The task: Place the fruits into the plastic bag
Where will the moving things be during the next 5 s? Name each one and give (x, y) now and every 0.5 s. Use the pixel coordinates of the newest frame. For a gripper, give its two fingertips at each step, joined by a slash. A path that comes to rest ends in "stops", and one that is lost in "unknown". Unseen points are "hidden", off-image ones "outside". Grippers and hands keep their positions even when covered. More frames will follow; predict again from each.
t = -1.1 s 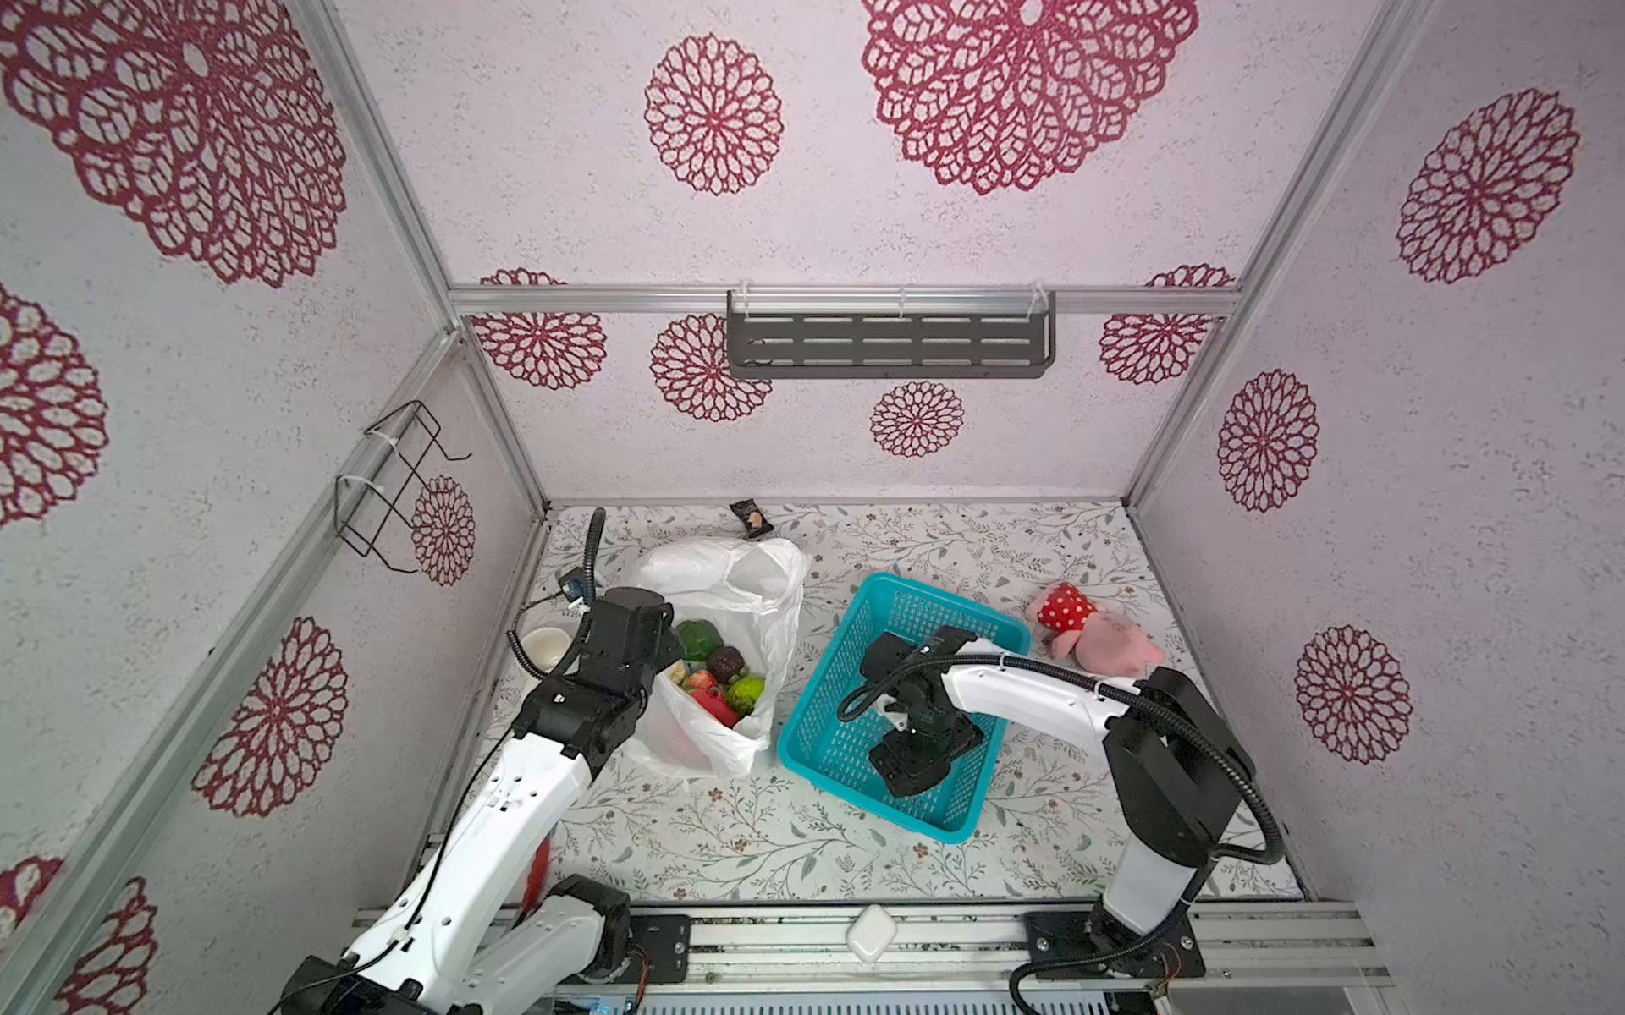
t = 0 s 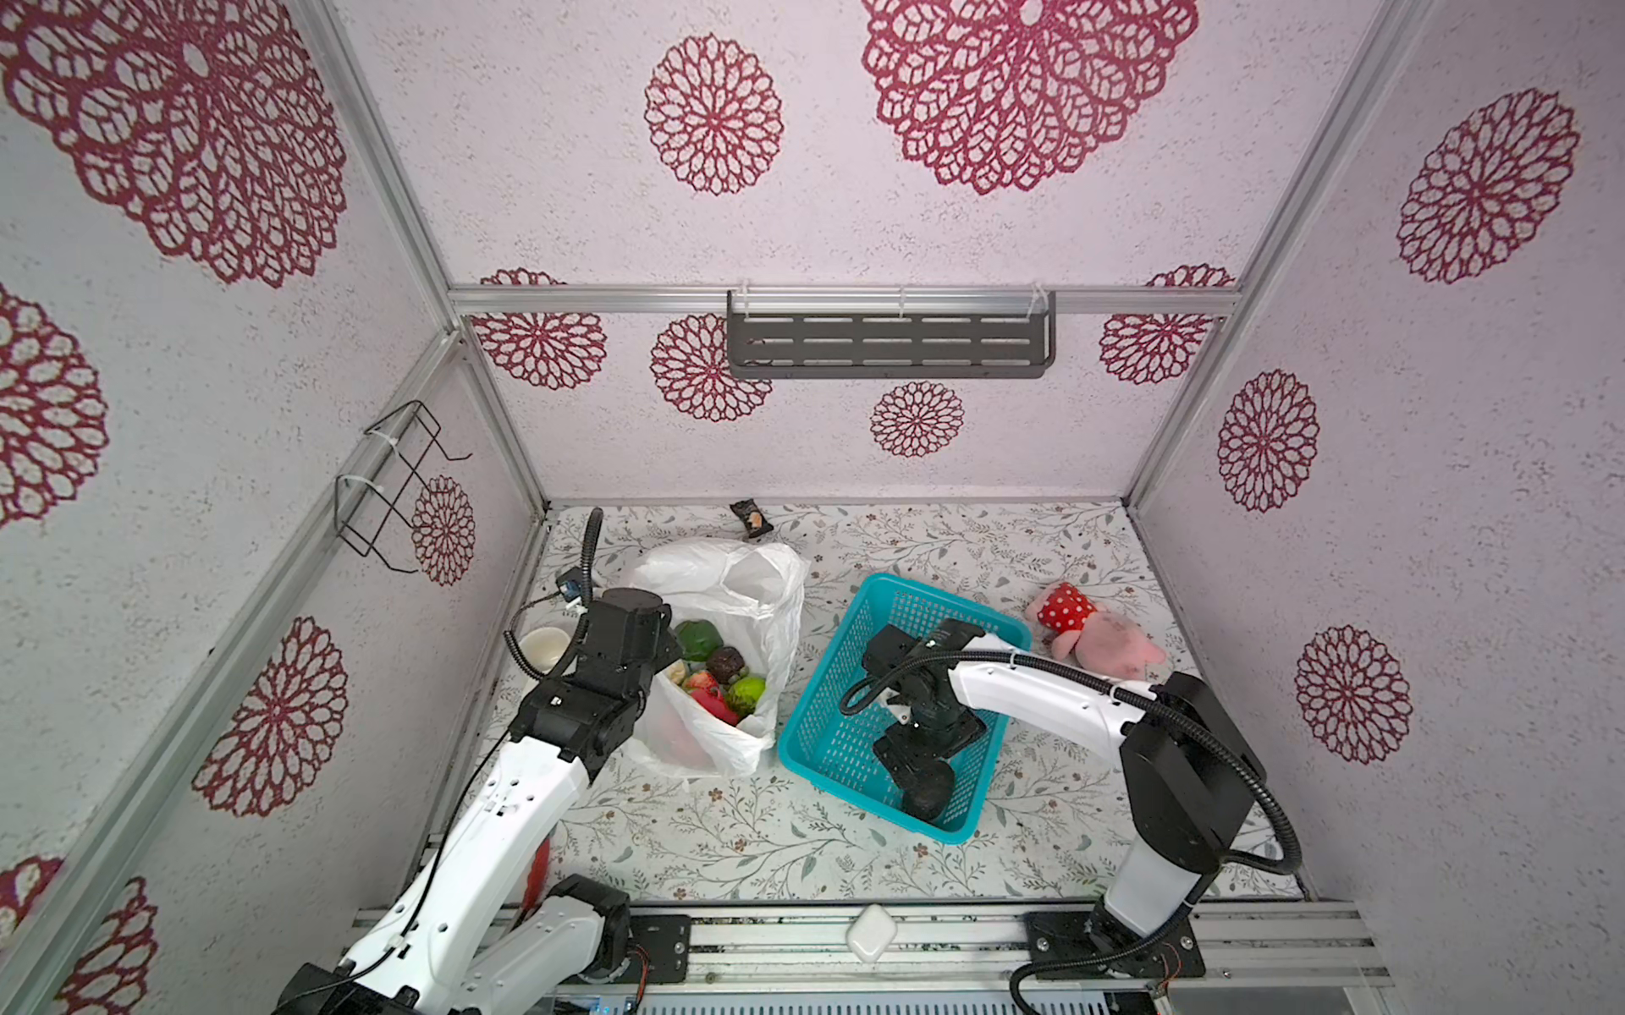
dark avocado: (927, 784) (923, 788) (893, 748) (873, 707) (805, 677) (726, 661) (753, 655) (766, 651) stops
robot's left gripper: (644, 627)/(646, 626) (643, 627)/(645, 626) (643, 627)/(644, 626) (641, 627)/(643, 627) (641, 627)/(643, 626) (646, 625)/(647, 624) (646, 622)/(647, 620) (644, 580)/(697, 553) (518, 583)/(591, 538) (494, 703)/(561, 662) (511, 697)/(571, 659)
robot's right gripper: (901, 784)/(952, 749) (905, 807)/(945, 782) (882, 772)/(921, 747) (864, 720)/(904, 697) (808, 647)/(849, 622) (691, 670)/(727, 641) (710, 661)/(751, 622) (865, 581)/(925, 561) (1038, 583)/(1113, 600) (1054, 656)/(1123, 671) (1072, 637)/(1141, 652)

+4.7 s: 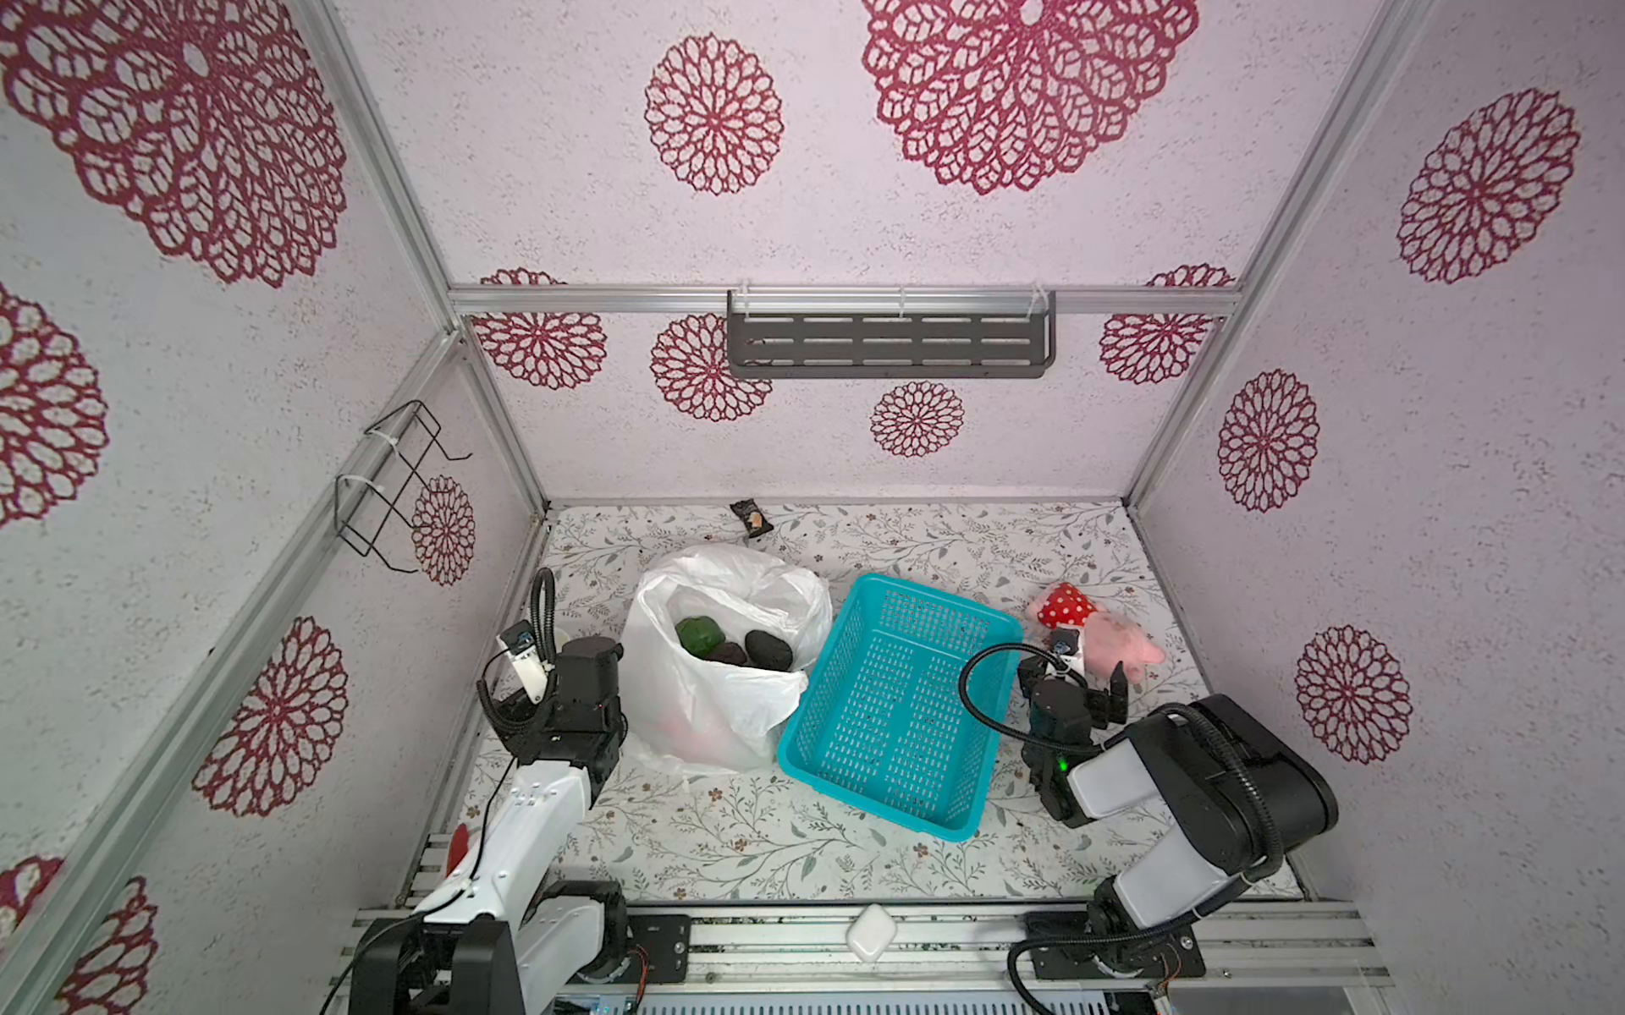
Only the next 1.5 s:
robot's left gripper: (492, 704)/(555, 662) (520, 672)/(582, 640) (539, 649)/(600, 624) unknown

